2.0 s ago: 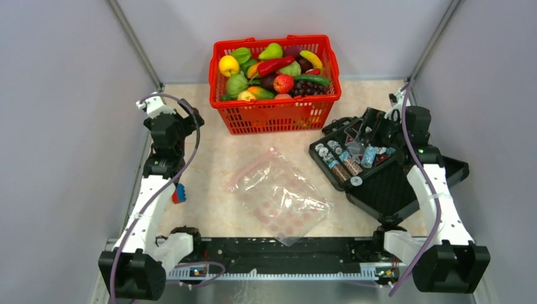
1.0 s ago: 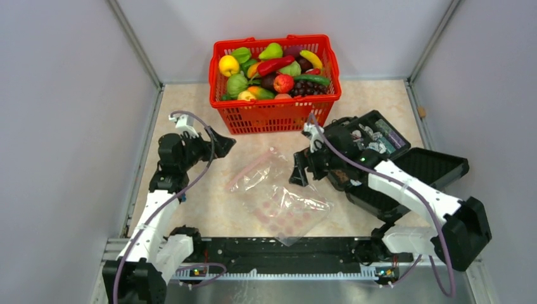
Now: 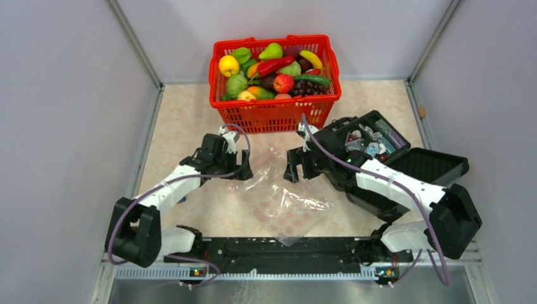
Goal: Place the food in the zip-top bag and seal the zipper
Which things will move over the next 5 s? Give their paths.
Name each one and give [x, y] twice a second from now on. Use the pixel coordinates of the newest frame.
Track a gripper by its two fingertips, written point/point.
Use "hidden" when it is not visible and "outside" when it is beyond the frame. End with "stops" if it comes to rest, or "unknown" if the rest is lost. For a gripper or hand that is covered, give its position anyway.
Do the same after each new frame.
clear zip-top bag: [279, 196] [279, 196] [286, 199] [288, 200] [288, 200] [294, 203] [306, 204] [311, 201] [312, 205] [307, 207] [304, 208]
robot's left gripper: [233, 173]/[252, 175] [242, 167]/[256, 169] [251, 170]/[254, 171] [248, 173]/[259, 175] [252, 176]/[258, 177] [261, 179]/[261, 179] [279, 172]/[279, 172] [283, 167]/[283, 167] [286, 167]/[286, 167] stops
robot's right gripper: [285, 176]/[302, 170] [286, 176]/[303, 170] [290, 174]/[307, 169] [290, 171]/[307, 167] [290, 171]/[307, 168] [290, 171]/[307, 171] [294, 159]/[311, 167] [298, 149]/[310, 157] [297, 155]/[302, 159] [298, 160]/[300, 161] [294, 160]/[297, 163]

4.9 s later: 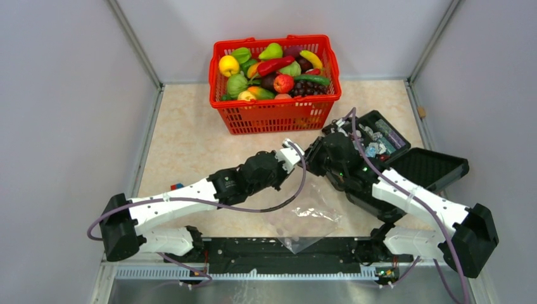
clear zip-top bag: [304, 207] [302, 210] [301, 211] [300, 210] [300, 207] [300, 203] [300, 203] [299, 203] [299, 199] [304, 186] [301, 188]
robot's left gripper: [290, 169]/[290, 169] [287, 171]/[287, 171] [288, 174]/[288, 174] [289, 174]/[289, 174] [275, 155]/[292, 175] [284, 163]/[297, 182] [287, 169]/[296, 181] [288, 163]/[296, 172] [286, 155]/[286, 155] [291, 136]/[292, 137] [281, 129]/[296, 141]
robot's right gripper: [294, 160]/[298, 163] [292, 167]/[295, 170] [291, 166]/[295, 169] [292, 170]/[292, 170] [301, 172]/[301, 172] [304, 170]/[304, 170] [305, 170]/[305, 170] [306, 171]/[306, 171] [311, 173]/[311, 173] [324, 166]/[324, 166] [311, 168]/[311, 168]

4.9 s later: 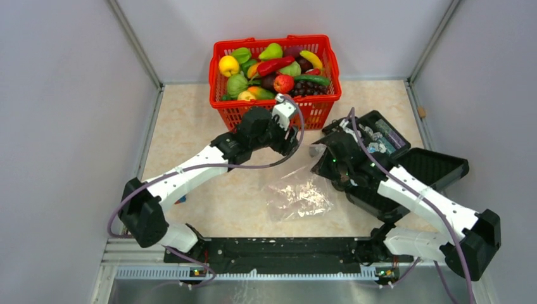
clear zip-top bag: [301, 188] [299, 187] [298, 186] [300, 186] [298, 187] [296, 186] [295, 186] [284, 178] [282, 175] stops
red chili pepper: [274, 66] [274, 66] [274, 66] [274, 66] [274, 66] [271, 68] [268, 70] [277, 140] [274, 147] [277, 149] [280, 151]
robot's left gripper: [286, 131]/[298, 142] [261, 100]/[282, 115] [251, 61]/[270, 69] [247, 66]/[262, 77] [259, 65]/[267, 73] [258, 71]/[264, 77] [248, 73]/[256, 82] [262, 144]/[270, 151] [259, 148]/[268, 156] [265, 158]/[273, 168] [264, 156]/[272, 164]
robot's right gripper: [313, 169]/[313, 169] [301, 162]/[301, 162] [299, 160]/[299, 160] [298, 160]/[298, 160] [296, 161]/[296, 161] [296, 161]/[296, 161] [297, 159]/[297, 159] [299, 151]/[299, 151] stops

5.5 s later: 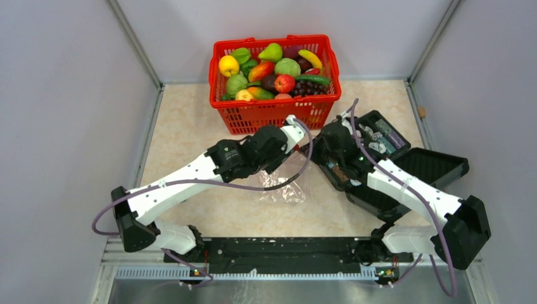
clear zip-top bag: [282, 173] [289, 177] [294, 177] [303, 178] [303, 177] [302, 177] [299, 167] [290, 142] [286, 150] [290, 163] [283, 163]
red chili pepper: [284, 153] hidden hidden [291, 158] [288, 159] [286, 160] [281, 158] [271, 149] [274, 178] [285, 193] [285, 190]
robot's left gripper: [269, 150]/[277, 159] [281, 143]/[289, 152] [279, 146]/[287, 155] [282, 138]/[298, 155] [258, 140]/[276, 153] [270, 149]/[280, 155] [275, 149]/[275, 149] [274, 129]/[274, 129] [277, 149]/[277, 149] [277, 143]/[278, 145] [259, 131]/[276, 143]

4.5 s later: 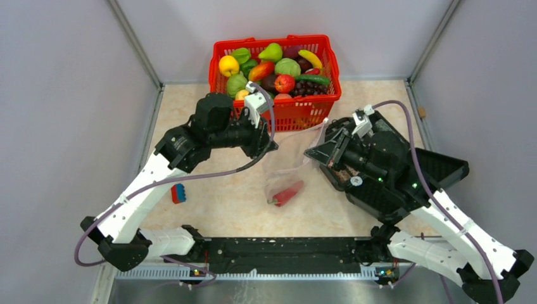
red apple: [284, 83] [284, 83] [284, 83] [284, 83] [284, 83] [282, 85] [273, 82] [280, 122] [281, 143] [275, 137] [278, 132]
robot's left gripper: [276, 143]/[278, 145] [258, 130]/[276, 143] [250, 96]/[271, 109] [266, 76]/[286, 83] [273, 77]/[291, 82] [278, 82]/[289, 85] [267, 74]/[278, 79] [273, 117]/[281, 127] [275, 136]/[284, 148] [269, 135]/[281, 144] [271, 127]/[282, 137]
robot's right gripper: [305, 151]/[305, 151] [291, 148]/[291, 148] [287, 139]/[287, 139] [293, 139]/[293, 139] [293, 140]/[293, 140] [293, 140]/[293, 140] [293, 140]/[293, 140] [290, 140]/[290, 140] [288, 138]/[288, 138] [290, 138]/[290, 138] [292, 143]/[292, 143]

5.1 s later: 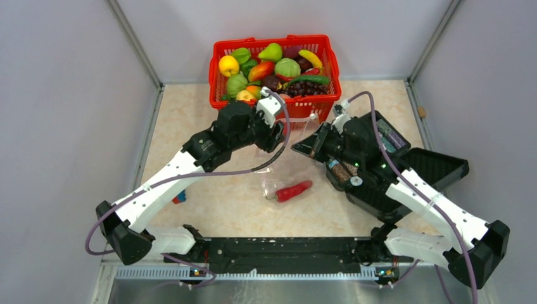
red apple: [280, 131] [282, 162] [306, 182] [316, 181] stops
robot's left gripper: [274, 125]/[285, 136] [275, 128]/[290, 145] [272, 122]/[289, 142] [262, 117]/[283, 136] [233, 90]/[258, 98] [247, 69]/[270, 76] [227, 61]/[250, 64] [222, 61]/[243, 68] [220, 46]/[241, 57] [221, 58]/[240, 69] [225, 64]/[238, 71]
robot's right gripper: [293, 147]/[293, 147] [292, 146]/[292, 146] [293, 144]/[293, 144] [293, 146]/[293, 146] [294, 147]/[294, 147] [306, 152]/[306, 152] [305, 152]/[305, 152] [302, 153]/[302, 153] [300, 153]/[300, 153] stops

